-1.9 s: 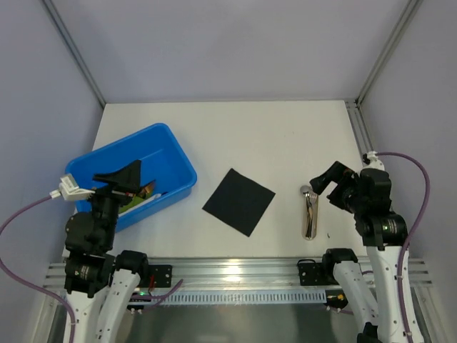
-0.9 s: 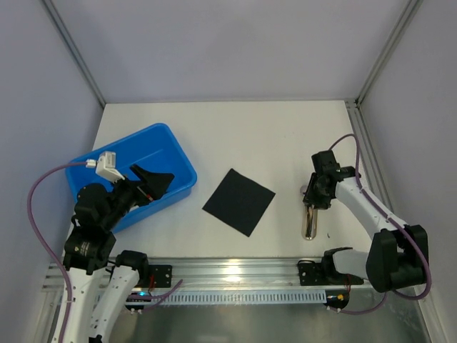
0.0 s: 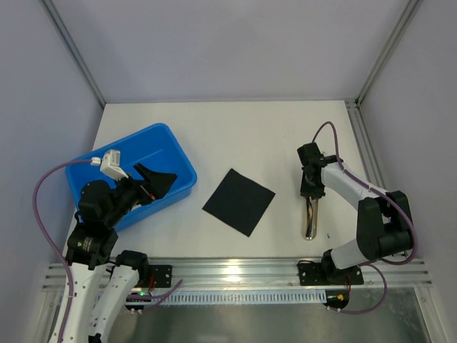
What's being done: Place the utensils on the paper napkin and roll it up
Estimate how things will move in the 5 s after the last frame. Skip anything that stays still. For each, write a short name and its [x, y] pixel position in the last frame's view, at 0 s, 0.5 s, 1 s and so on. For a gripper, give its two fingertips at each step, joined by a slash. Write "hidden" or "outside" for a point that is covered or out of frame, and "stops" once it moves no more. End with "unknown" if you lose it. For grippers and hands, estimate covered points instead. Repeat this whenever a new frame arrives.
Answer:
robot's right gripper: [308, 198]/[312, 198] [311, 199]/[315, 200] [312, 205]/[315, 206] [312, 206]/[316, 207] [312, 206]/[312, 206] [312, 203]/[312, 203] [313, 200]/[313, 200] [308, 211]/[312, 213] [309, 211]/[311, 212] [311, 210]/[315, 211] [313, 208]/[313, 208]

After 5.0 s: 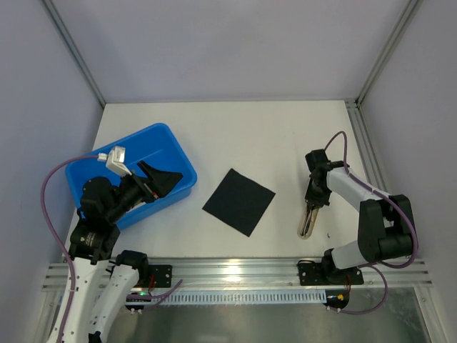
silver fork: [309, 214] [310, 210] [276, 201] [255, 194] [250, 199] [249, 203] [247, 202] stops
robot's left gripper: [167, 179]/[181, 174] [168, 180]/[182, 174] [163, 180]/[178, 171] [162, 182]/[178, 171] [163, 184]/[180, 173] [163, 185]/[179, 174] [164, 184]/[181, 174] [165, 183]/[182, 173] [165, 183]/[183, 174] [167, 184]/[185, 176] [171, 185]/[189, 182]
robot's right gripper: [313, 208]/[313, 208] [313, 201]/[313, 201] [284, 197]/[284, 197] [259, 193]/[259, 193] [256, 197]/[256, 197] [255, 202]/[255, 202] [251, 201]/[251, 201] [250, 198]/[250, 198] [251, 196]/[251, 196] [251, 197]/[251, 197] [247, 189]/[251, 199]

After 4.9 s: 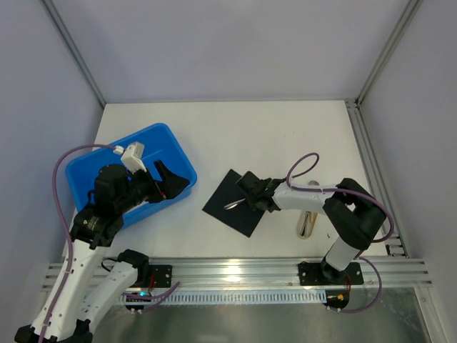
robot's left gripper: [171, 185]/[189, 181] [183, 185]/[198, 185] [229, 191]/[238, 198] [249, 197]/[253, 204] [251, 197]/[254, 202] [249, 196]/[251, 200] [251, 199]/[251, 200] [251, 200]/[251, 200] [251, 199]/[251, 199] [252, 195]/[252, 195] [250, 202]/[250, 202]
robot's right gripper: [248, 191]/[251, 199] [258, 161]/[263, 177] [285, 174]/[303, 178] [289, 183]/[306, 184] [297, 182]/[314, 183] [298, 182]/[315, 183] [298, 182]/[316, 183] [298, 183]/[316, 184] [299, 185]/[317, 187] stops

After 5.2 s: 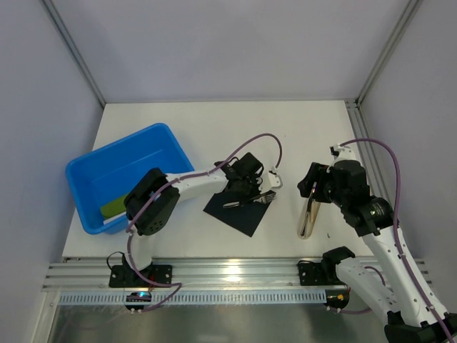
robot's left gripper: [251, 203]/[251, 203] [252, 202]/[252, 202] [252, 200]/[252, 200] [252, 198]/[252, 198] [252, 198]/[252, 198] [251, 198]/[251, 198] [249, 198]/[249, 198] [249, 198]/[249, 198] [249, 199]/[249, 200] [247, 194]/[251, 204] [246, 178]/[255, 191]
robot's right gripper: [300, 185]/[317, 187] [299, 185]/[317, 188] [299, 185]/[316, 188] [299, 186]/[316, 189] [299, 186]/[316, 189] [297, 187]/[314, 189] [298, 187]/[314, 189] [297, 187]/[313, 190] [297, 187]/[313, 190] [296, 187]/[313, 190] [308, 191]/[318, 195]

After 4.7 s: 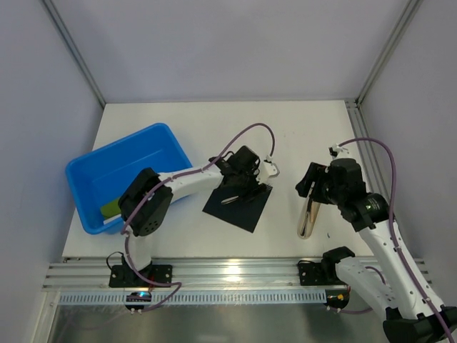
spoon with pale handle: [311, 204] [311, 204] [311, 204] [302, 193] [294, 182] [285, 171] [279, 170] [278, 172] [277, 174] [272, 172] [256, 172]
robot's left gripper: [247, 188]/[253, 202] [243, 174]/[255, 185] [236, 181]/[250, 189] [237, 183]/[251, 191] [248, 187]/[259, 193] [268, 188]/[275, 192] [276, 187]/[281, 192] [278, 189]/[280, 191] [277, 188]/[279, 190] [275, 188]/[276, 189] [247, 178]/[247, 179]
robot's right gripper: [297, 187]/[314, 191] [314, 198]/[321, 201] [312, 202]/[318, 204] [314, 203]/[314, 203] [315, 190]/[316, 190] [285, 174]/[285, 174] [278, 173]/[278, 173] [276, 175]/[276, 175] [276, 177]/[276, 177] [275, 179]/[276, 177] [289, 167]/[305, 166]

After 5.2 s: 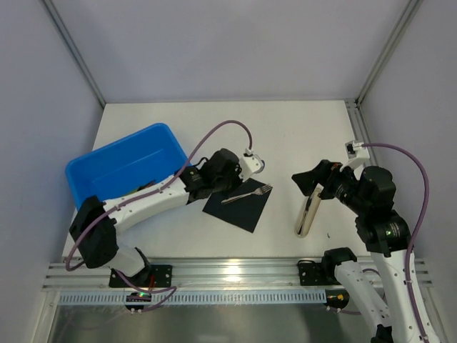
spoon with pale handle: [246, 174] [242, 189] stops
robot's left gripper: [236, 185]/[237, 186] [232, 196]/[232, 197] [232, 194]/[233, 195] [235, 196]/[235, 197] [234, 195]/[234, 196] [233, 195]/[233, 196] [233, 195]/[234, 196] [233, 195]/[234, 197] [232, 192]/[234, 198] [230, 184]/[236, 196] [230, 167]/[241, 178]
robot's right gripper: [294, 175]/[313, 175] [296, 179]/[316, 179] [296, 180]/[316, 181] [296, 181]/[316, 181] [296, 182]/[316, 182] [296, 182]/[316, 182] [296, 182]/[316, 182] [296, 182]/[316, 182] [296, 182]/[316, 182] [296, 185]/[316, 193] [304, 198]/[313, 202]

